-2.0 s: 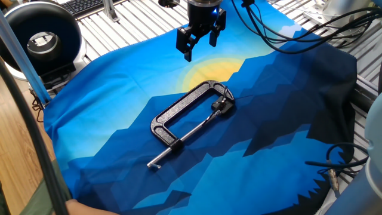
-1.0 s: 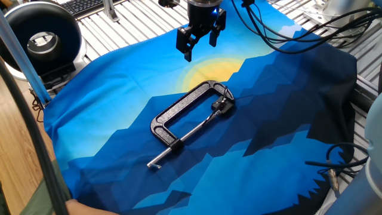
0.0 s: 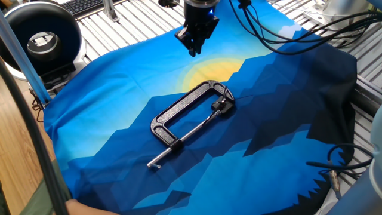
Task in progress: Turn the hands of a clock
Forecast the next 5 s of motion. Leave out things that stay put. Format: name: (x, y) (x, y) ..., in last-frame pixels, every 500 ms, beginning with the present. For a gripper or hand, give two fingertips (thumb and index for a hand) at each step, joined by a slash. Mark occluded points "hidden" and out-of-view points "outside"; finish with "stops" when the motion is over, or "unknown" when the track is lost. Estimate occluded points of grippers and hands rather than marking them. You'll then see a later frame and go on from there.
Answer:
black metal C-clamp: (186, 118) (186, 118) (186, 118) (186, 116) (179, 111) (169, 104) (168, 103) (168, 105) (170, 109) (173, 112) (174, 116)
black clock mechanism with hands: (222, 105) (222, 105) (222, 105) (222, 105) (216, 100) (204, 91) (204, 91) (204, 92) (206, 97) (209, 100) (209, 104)
hand on the right: outside outside (113, 168)/(128, 166) (139, 157)/(148, 161) (138, 149)/(147, 152) (131, 142)/(139, 145) (129, 140)/(137, 144) (122, 149)/(134, 136) (122, 154)/(136, 140) (125, 156)/(140, 143) (124, 164)/(139, 149)
gripper: (193, 54)/(193, 54) (192, 54)/(192, 54) (193, 59)/(194, 59) (197, 69)/(197, 69) (198, 71)/(199, 71) (196, 67)/(196, 67) (197, 67)/(198, 67) (202, 76)/(202, 76) (197, 82)/(198, 82) (203, 87)/(204, 87) (199, 97)/(200, 97)

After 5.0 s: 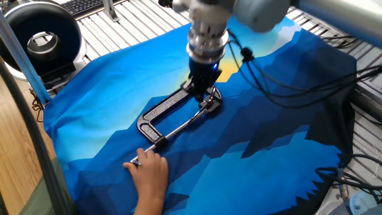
hand on the right: (124, 164)/(139, 149) (125, 159)/(137, 150) (128, 158)/(135, 153) stops
gripper: (197, 101)/(197, 101) (193, 111)/(193, 111) (196, 118)/(196, 118) (199, 123)/(199, 123) (198, 124)/(198, 124) (195, 121)/(195, 120) (192, 117)/(192, 117) (190, 113)/(190, 113) (191, 116)/(192, 116) (190, 122)/(191, 121) (193, 117)/(193, 117)

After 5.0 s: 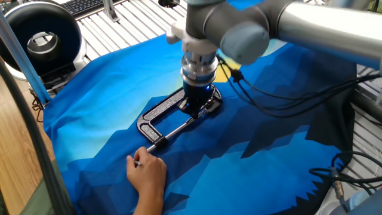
gripper: (192, 118)/(192, 118) (195, 117)/(196, 117) (197, 121)/(197, 121) (197, 125)/(197, 125) (195, 122)/(196, 122) (193, 118)/(193, 118) (190, 114)/(190, 113) (192, 115)/(192, 115) (192, 120)/(192, 120) (193, 121)/(193, 121) (190, 116)/(191, 116)

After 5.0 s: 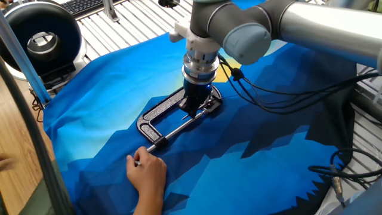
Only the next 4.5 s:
hand on the left: (12, 167)/(14, 159) (121, 141)/(133, 130) (170, 116)/(173, 109) (181, 104)/(181, 98) (183, 95)/(181, 87) (185, 90)/(184, 83) (188, 88)/(187, 81) (190, 87)/(189, 80) outside outside
gripper: (190, 117)/(190, 116) (186, 115)/(187, 115) (185, 111)/(186, 111) (187, 105)/(187, 105) (188, 100)/(188, 100) (190, 95)/(190, 94) (193, 91)/(193, 91) (193, 90)/(194, 90) (194, 85)/(194, 85) (210, 76)/(210, 76)

